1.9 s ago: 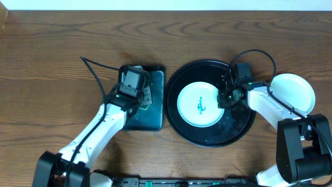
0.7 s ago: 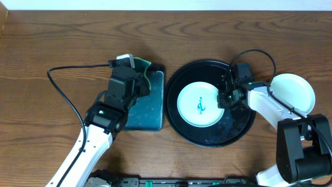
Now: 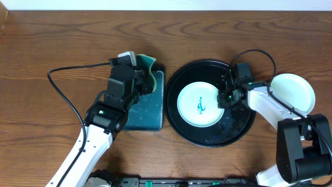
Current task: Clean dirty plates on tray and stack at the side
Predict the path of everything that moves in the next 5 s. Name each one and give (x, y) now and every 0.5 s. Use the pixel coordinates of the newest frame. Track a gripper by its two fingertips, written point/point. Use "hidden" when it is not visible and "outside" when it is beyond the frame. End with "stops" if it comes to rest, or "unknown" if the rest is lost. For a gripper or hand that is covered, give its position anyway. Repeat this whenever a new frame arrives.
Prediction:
green and yellow sponge: (146, 73) (146, 73) (146, 73) (146, 73) (146, 73) (147, 84) (146, 95) (166, 88) (190, 92) (198, 99) (198, 100)
robot's left gripper: (144, 71)/(146, 70) (144, 71)/(146, 70) (144, 71)/(146, 70) (144, 71)/(146, 70) (144, 71)/(146, 70) (144, 82)/(146, 81) (143, 94)/(145, 94) (161, 82)/(162, 82) (194, 92)/(195, 92) (203, 102)/(205, 102) (192, 96)/(193, 96)

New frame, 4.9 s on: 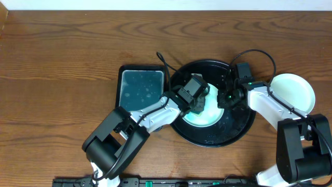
green and yellow sponge: (199, 101) (193, 99) (202, 104) (203, 105) (199, 99) (197, 99) (205, 107) (194, 95) (193, 95) (203, 106) (197, 99)
robot's left gripper: (195, 98)/(197, 98) (194, 96)/(196, 97) (204, 104)/(205, 104) (204, 106)/(206, 106) (191, 90)/(192, 90) (199, 97)/(201, 97) (210, 110)/(211, 110) (189, 89)/(191, 89) (192, 94)/(194, 94) (206, 108)/(208, 109) (195, 97)/(196, 97)

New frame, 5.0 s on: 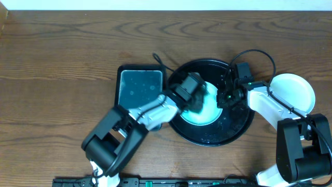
green and yellow sponge: (197, 99) (189, 94) (177, 88) (158, 87) (137, 90) (138, 96) stops
pale mint plate: (199, 103) (199, 103) (199, 103) (199, 103) (199, 103) (199, 103) (199, 103) (199, 103) (202, 105) (208, 102) (215, 93)
robot's left gripper: (195, 97)/(196, 97) (187, 93)/(189, 92) (179, 91)/(180, 91) (142, 79)/(144, 79) (136, 88)/(137, 87) (131, 96)/(144, 93) (127, 90)/(143, 86) (125, 105)/(141, 102) stops
robot's right gripper: (220, 102)/(220, 102) (220, 102)/(220, 102) (220, 102)/(220, 102) (220, 102)/(220, 102) (220, 102)/(220, 102) (220, 102)/(220, 102) (220, 102)/(220, 102) (220, 102)/(220, 102) (223, 104)/(223, 104) (228, 101)/(228, 101) (245, 87)/(245, 87)

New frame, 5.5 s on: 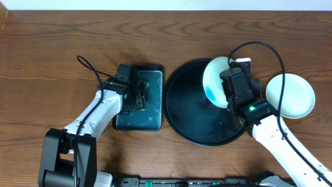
pale mint plate: (222, 83) (217, 70) (219, 68) (219, 68) (220, 78) (247, 75) (282, 84) (290, 94) stops
robot's right gripper: (245, 79)/(245, 79) (234, 67)/(234, 67) (232, 64)/(232, 64) (232, 64)/(232, 64) (245, 78)/(245, 78) (272, 85)/(272, 85) (303, 103)/(303, 103) (309, 106)/(310, 109) (307, 102)/(313, 114) (304, 102)/(311, 117) (305, 77)/(313, 94)

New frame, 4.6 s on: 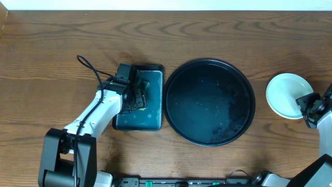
robot's left gripper: (125, 106)/(142, 102) (125, 105)/(142, 102) (125, 106)/(142, 102) (125, 106)/(142, 102) (124, 111)/(141, 107) (123, 115)/(140, 111) (123, 114)/(140, 111) (123, 114)/(140, 111) (122, 105)/(140, 101) (106, 99)/(127, 95) (94, 121)/(116, 119)
robot's right gripper: (304, 102)/(311, 116) (301, 61)/(311, 76) (216, 61)/(232, 57) (207, 72)/(226, 65) (221, 109)/(246, 109) (240, 120)/(269, 120) (253, 124)/(283, 127) (252, 134)/(282, 137) stops

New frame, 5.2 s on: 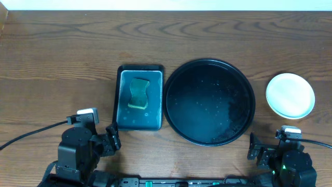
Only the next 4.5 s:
robot's right gripper: (252, 134)/(282, 137) (252, 134)/(282, 137) (252, 134)/(283, 137) (254, 122)/(289, 119) (239, 112)/(271, 103) (238, 105)/(269, 100) (240, 107)/(269, 105) stops

